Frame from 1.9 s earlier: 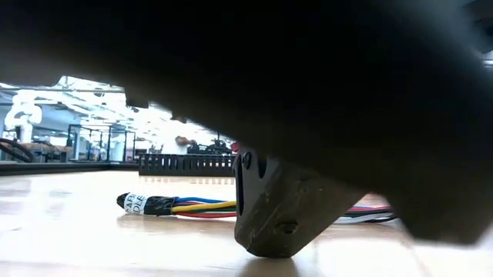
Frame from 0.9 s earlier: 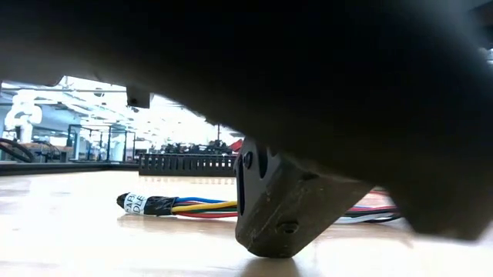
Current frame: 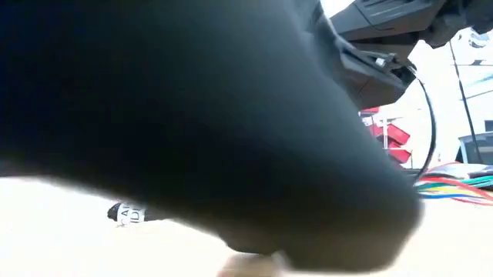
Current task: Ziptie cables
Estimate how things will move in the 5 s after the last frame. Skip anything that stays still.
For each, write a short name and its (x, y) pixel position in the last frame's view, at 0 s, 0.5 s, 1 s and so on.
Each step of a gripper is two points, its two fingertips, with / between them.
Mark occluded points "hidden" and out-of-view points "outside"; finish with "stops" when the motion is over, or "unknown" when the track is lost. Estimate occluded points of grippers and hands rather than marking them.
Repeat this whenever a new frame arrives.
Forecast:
multicolored cable bundle: (302, 202) (314, 201) (314, 200) (307, 201) (302, 201) (302, 201) (302, 201) (310, 198) (316, 191) (324, 200) (325, 203)
black zip tie: (401, 135) (348, 158) (331, 158) (328, 155) (328, 153) (327, 151) (325, 145) (332, 141) (372, 128) (364, 144) (361, 154)
robot's left gripper: (405, 126)/(405, 126) (369, 126)/(380, 147) (303, 99)/(324, 133) (308, 135)/(338, 157) (321, 70)/(359, 55) (355, 40)/(397, 9) (330, 13)/outside (314, 62)/(338, 48) (340, 49)/(366, 30) (321, 85)/(344, 75) (365, 53)/(392, 30)
robot's right gripper: (311, 39)/(311, 39) (321, 65)/(321, 65) (317, 79)/(317, 79) (317, 85)/(317, 85) (318, 60)/(318, 60) (315, 49)/(315, 49) (315, 49)/(315, 49) (318, 29)/(318, 29) (313, 36)/(313, 36) (312, 74)/(312, 74) (312, 67)/(312, 67)

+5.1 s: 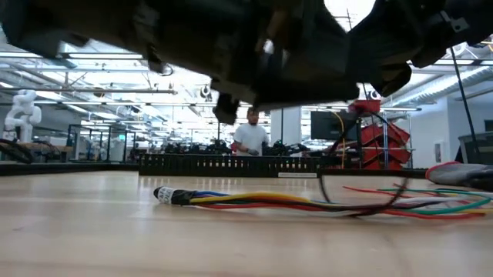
black zip tie: (362, 155) (353, 144) (345, 140) (334, 137) (318, 128) (304, 122) (293, 119) (288, 129) stops
robot's left gripper: (367, 65)/(393, 43) (352, 8)/outside (283, 43)/(301, 22) (305, 45)/(317, 20) (306, 61)/(318, 39) (312, 58)/(312, 57) (310, 69)/(311, 69) (309, 75)/(309, 75) stops
robot's right gripper: (312, 67)/(312, 67) (314, 64)/(314, 64) (310, 46)/(310, 46) (293, 48)/(293, 48) (289, 30)/(289, 30) (288, 18)/(288, 18) outside outside (330, 36)/(327, 54) (292, 60)/(291, 76) (282, 63)/(281, 69)

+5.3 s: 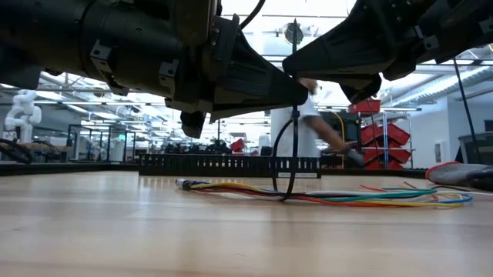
multicolored cable bundle: (325, 195) (324, 195) (323, 192) (321, 185) (320, 169) (324, 157) (342, 187) (343, 193) (344, 198) stops
black zip tie: (288, 129) (285, 125) (284, 113) (287, 95) (293, 78) (298, 71) (310, 92) (309, 107) (309, 120) (308, 123) (308, 125)
robot's left gripper: (309, 73)/(310, 73) (305, 94)/(306, 92) (300, 109)/(302, 107) (298, 116)/(299, 115) (298, 115)/(300, 114) (298, 115)/(300, 113) (311, 159)/(313, 159) (320, 126)/(328, 122) (255, 48)/(276, 38) (249, 96)/(262, 94) (245, 174)/(238, 192)
robot's right gripper: (283, 67)/(283, 67) (280, 65)/(280, 65) (276, 44)/(276, 44) outside outside outside outside outside outside (451, 94)/(443, 101) (464, 38)/(455, 47)

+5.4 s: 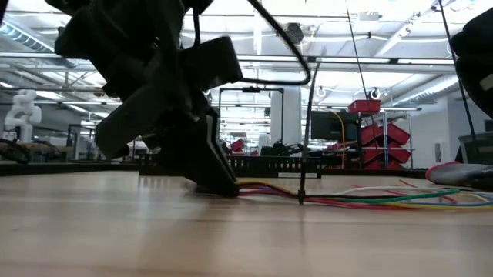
multicolored cable bundle: (344, 198) (285, 186) (233, 186) (231, 187) (231, 187) (239, 189) (246, 191) stops
black zip tie: (307, 128) (243, 127) (202, 125) (204, 123) (206, 120) (206, 110) (206, 100) stops
robot's left gripper: (229, 201)/(228, 205) (172, 198)/(172, 200) (135, 173)/(133, 176) (145, 149)/(142, 156) (125, 115)/(124, 119) (99, 110)/(99, 116) (101, 102)/(103, 109) (140, 90)/(144, 100) (151, 113)/(154, 116) (156, 135)/(154, 139) (156, 151)/(155, 154)
robot's right gripper: (466, 37)/(456, 46) (463, 44)/(454, 52) (451, 47)/(442, 55) (292, 147)/(292, 147) (261, 170)/(261, 170) (288, 195)/(288, 195) (331, 156)/(331, 156) (296, 131)/(298, 128) (310, 140)/(309, 139) (314, 142)/(312, 141) (309, 139)/(307, 137)

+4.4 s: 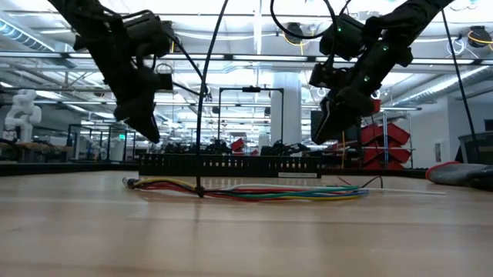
black slotted cable tray: (230, 166) (230, 166) (230, 166) (231, 166) (231, 166) (231, 166) (231, 165) (234, 163) (242, 164) (253, 168) (255, 168)
robot's left gripper: (156, 134)/(155, 138) (156, 146)/(154, 149) (155, 161)/(155, 163) (159, 161)/(159, 162) (158, 161)/(158, 162) (158, 161)/(158, 162) (159, 163)/(159, 164) (131, 173)/(130, 173) (141, 160)/(139, 161) (146, 131)/(143, 134) (132, 90)/(119, 87)
robot's right gripper: (315, 143)/(313, 141) (314, 142)/(312, 141) (299, 142)/(298, 140) (298, 160)/(298, 157) (297, 148)/(297, 146) (299, 163)/(299, 161) (315, 176)/(315, 175) (334, 171)/(334, 171) (349, 176)/(347, 175) (356, 161)/(351, 160) (367, 66)/(353, 79)

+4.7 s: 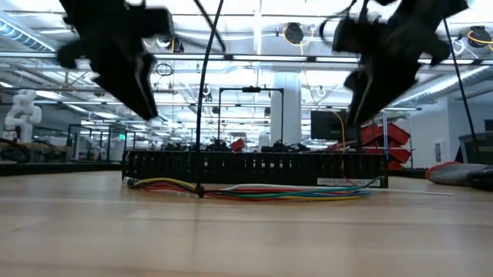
multicolored cable bundle: (248, 191) (248, 191) (248, 191) (248, 191) (253, 185) (262, 123) (270, 82) (264, 81) (258, 79) (263, 67) (258, 61)
black zip tie: (203, 97) (203, 97) (203, 97) (206, 97) (220, 89) (267, 40) (250, 15) (231, 12) (214, 14) (206, 17) (199, 27)
robot's left gripper: (151, 109)/(146, 111) (120, 115)/(105, 114) (149, 160)/(132, 169) (137, 189)/(130, 192) (142, 165)/(141, 165) (162, 83)/(161, 83) (172, 20)/(172, 20) (167, 14)/(167, 14) outside (137, 0)/(136, 0) (130, 44)/(130, 44)
robot's right gripper: (357, 123)/(349, 126) (364, 37)/(346, 56) (387, 58)/(366, 80) (391, 64)/(370, 85) (396, 77)/(372, 94) (361, 108)/(335, 114) (286, 74)/(270, 88) (250, 95)/(247, 103) (257, 119)/(257, 119) (295, 106)/(295, 106) (314, 66)/(314, 66)

